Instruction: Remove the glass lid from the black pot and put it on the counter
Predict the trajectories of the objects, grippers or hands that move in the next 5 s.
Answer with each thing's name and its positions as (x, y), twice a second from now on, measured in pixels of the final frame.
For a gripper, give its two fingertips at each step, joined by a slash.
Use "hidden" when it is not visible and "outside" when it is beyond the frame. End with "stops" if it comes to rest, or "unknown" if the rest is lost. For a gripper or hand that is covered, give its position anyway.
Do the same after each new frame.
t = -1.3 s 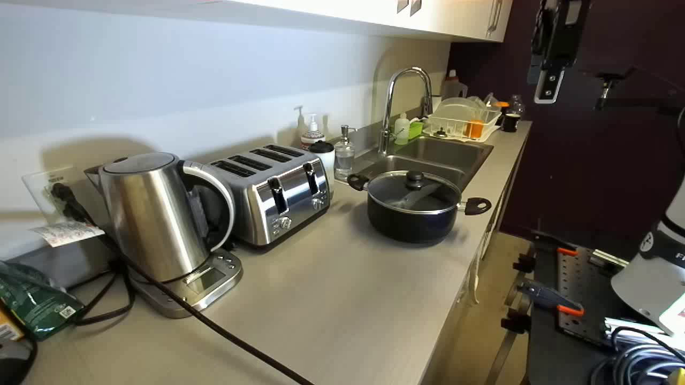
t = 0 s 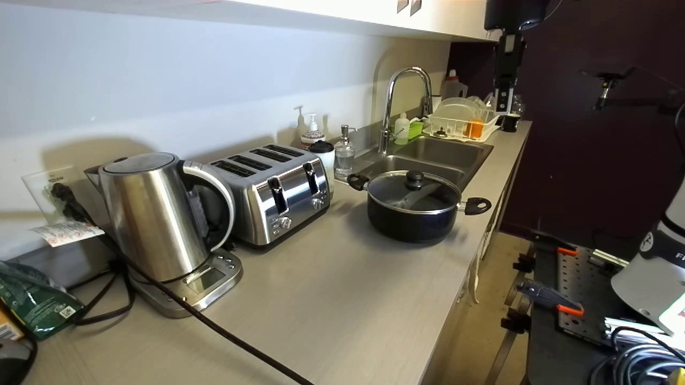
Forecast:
gripper: (501, 102)/(498, 114) (484, 123)/(477, 133) (470, 140)/(458, 148) (457, 152)/(443, 158) (442, 157)/(426, 163) (433, 163)/(417, 170) (431, 167)/(415, 175) (429, 169)/(412, 177) (428, 173)/(412, 182) stops

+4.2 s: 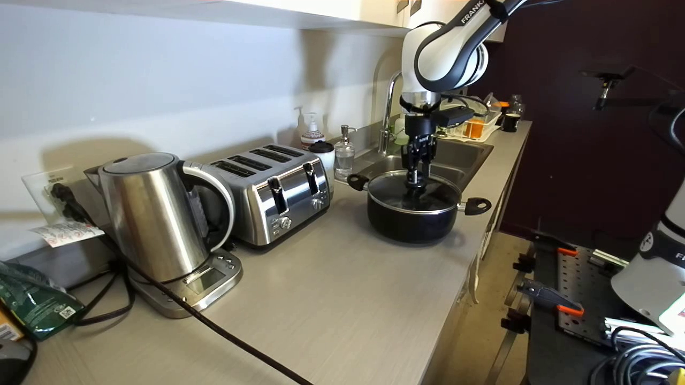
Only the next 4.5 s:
glass lid with black knob: (414, 191) (417, 185) (420, 179) (423, 180) (428, 206) (432, 243) (427, 273) (418, 289) (413, 293) (413, 297)
gripper: (425, 176)/(413, 183) (421, 177)/(413, 182) (425, 165)/(417, 169) (431, 160)/(425, 166) (432, 181)/(430, 192) (433, 212)/(439, 229) (424, 248)/(433, 265) (412, 259)/(421, 275) (412, 265)/(422, 281) (413, 268)/(423, 284)

